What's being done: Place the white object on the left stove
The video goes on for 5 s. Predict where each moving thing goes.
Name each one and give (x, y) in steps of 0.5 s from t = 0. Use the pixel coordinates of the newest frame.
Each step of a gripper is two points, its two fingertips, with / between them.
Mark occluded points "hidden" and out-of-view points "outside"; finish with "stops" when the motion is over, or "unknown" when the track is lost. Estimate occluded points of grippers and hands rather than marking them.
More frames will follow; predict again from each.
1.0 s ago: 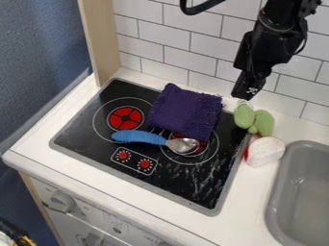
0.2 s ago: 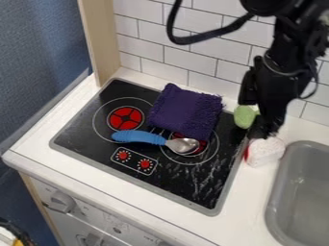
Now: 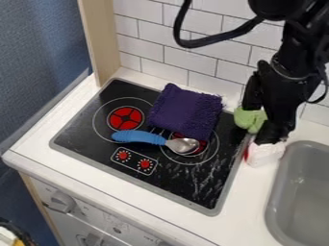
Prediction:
white and red toy sushi: (265, 152) (265, 152) (264, 152) (264, 153) (251, 144) (206, 121) (141, 89) (113, 95) (116, 104) (116, 106) (115, 107)
black robot gripper: (247, 108)/(261, 142) (254, 125)/(272, 158) (255, 137)/(271, 168) (255, 140)/(267, 167) (245, 131)/(255, 157) (203, 108)/(212, 134) (141, 80)/(150, 102) (110, 85)/(119, 106) (110, 94)/(122, 116) (107, 89)/(120, 112) (103, 83)/(118, 107)

